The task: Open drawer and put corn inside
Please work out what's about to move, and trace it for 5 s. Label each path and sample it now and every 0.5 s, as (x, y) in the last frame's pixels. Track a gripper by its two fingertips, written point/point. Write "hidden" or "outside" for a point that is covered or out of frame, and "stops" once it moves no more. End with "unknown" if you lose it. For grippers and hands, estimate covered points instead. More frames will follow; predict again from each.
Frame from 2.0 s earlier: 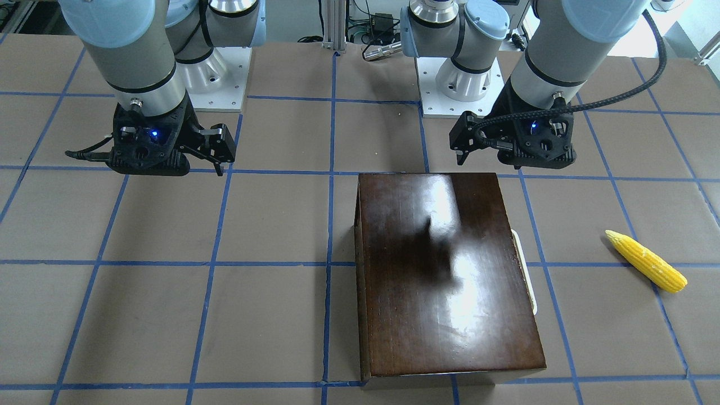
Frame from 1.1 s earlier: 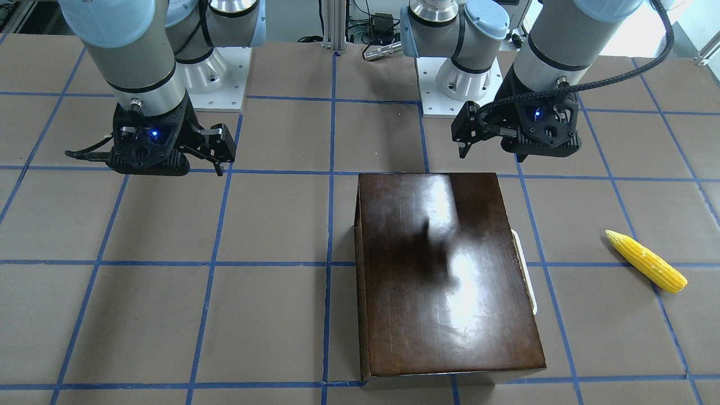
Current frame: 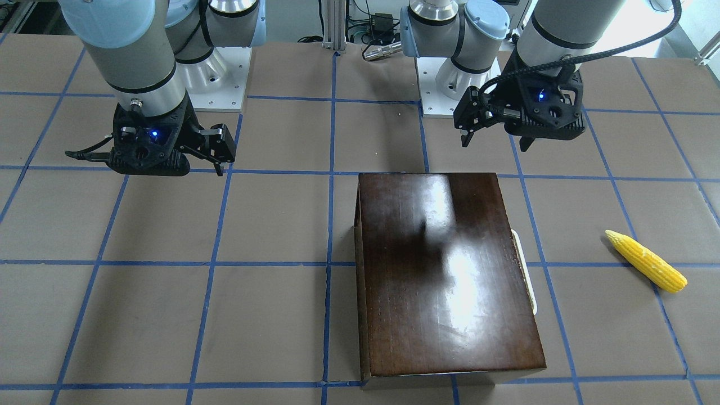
robot's left gripper: (518, 148)/(465, 143) (522, 148)/(469, 144) (546, 154)/(493, 152) (600, 171)/(547, 168) (623, 208)/(572, 202) (617, 239)/(571, 232) (594, 264)/(553, 255) (574, 277)/(537, 269) (559, 278)/(524, 269) (550, 277)/(517, 268) (545, 277)/(513, 269)

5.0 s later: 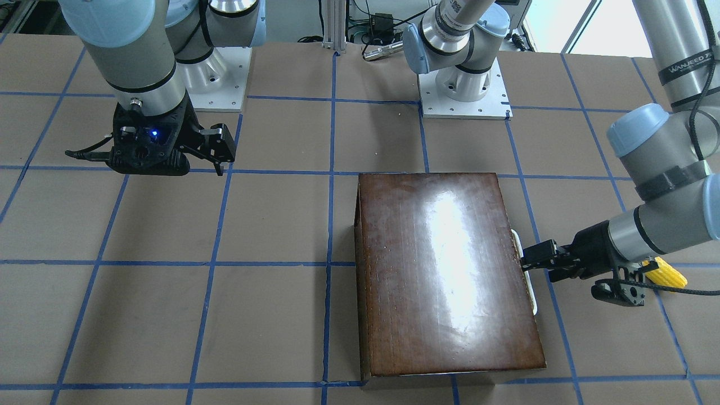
wooden drawer with white handle: (456, 276) (456, 276) (456, 276) (458, 276) (462, 276) (469, 275) (480, 275) (484, 275) (487, 275) (491, 274) (496, 274)
robot's left gripper: (545, 277)/(513, 269) (543, 279)/(511, 271) (542, 279)/(510, 271) (545, 279)/(513, 270) (547, 279)/(515, 271) (557, 280)/(526, 271) (566, 278)/(534, 270) (571, 277)/(539, 269) (572, 277)/(540, 268) (575, 277)/(543, 268) (580, 276)/(548, 266)

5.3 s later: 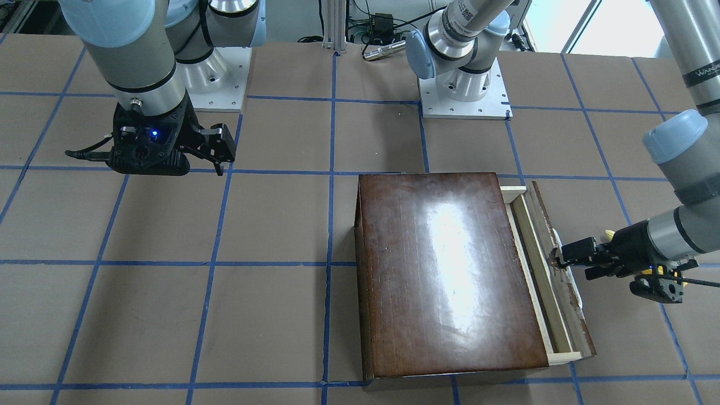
wooden drawer with white handle: (498, 273) (504, 273) (509, 273) (515, 273) (522, 273) (528, 272) stops
robot's left gripper: (583, 275)/(551, 266) (591, 273)/(560, 264) (597, 273)/(566, 262) (610, 270)/(580, 258) (617, 267)/(587, 255) (647, 254)/(613, 247) (678, 233)/(649, 238) (680, 227)/(654, 239) (675, 240)/(647, 254) (660, 248)/(633, 262) (656, 259)/(634, 270)

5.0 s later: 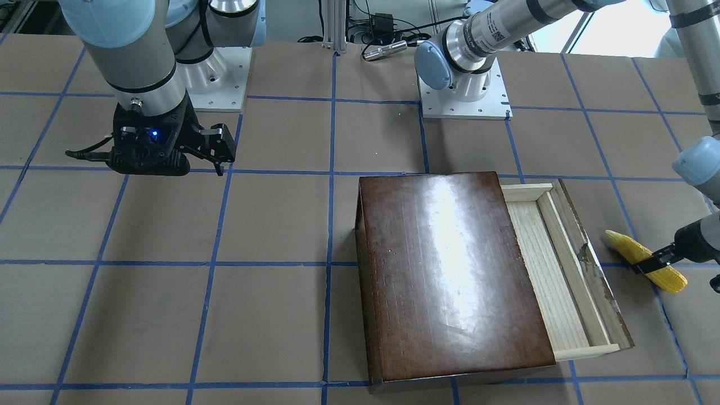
yellow corn cob: (648, 262) (665, 257) (682, 252) (694, 246) (674, 239) (616, 242) (571, 252) (560, 272) (548, 275) stops
robot's left gripper: (656, 259)/(634, 270) (658, 266)/(646, 272) (689, 262)/(675, 267) (706, 250)/(694, 253) (672, 246)/(658, 247) (600, 250)/(586, 249) (572, 260)/(558, 258) (558, 279)/(546, 278) (547, 282)/(536, 281) (563, 278)/(527, 275) (577, 261)/(534, 258)

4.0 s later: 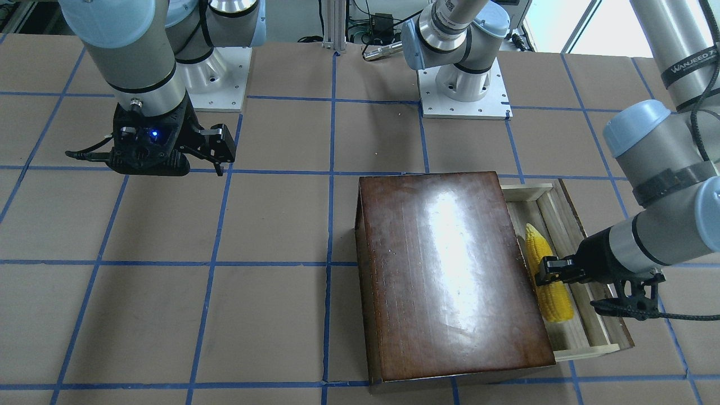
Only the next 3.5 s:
robot's left gripper: (547, 282)/(536, 281) (563, 278)/(527, 275) (577, 261)/(534, 258) (593, 231)/(543, 228) (549, 209)/(496, 202) (511, 186)/(460, 179) (511, 172)/(458, 165) (514, 170)/(460, 163)

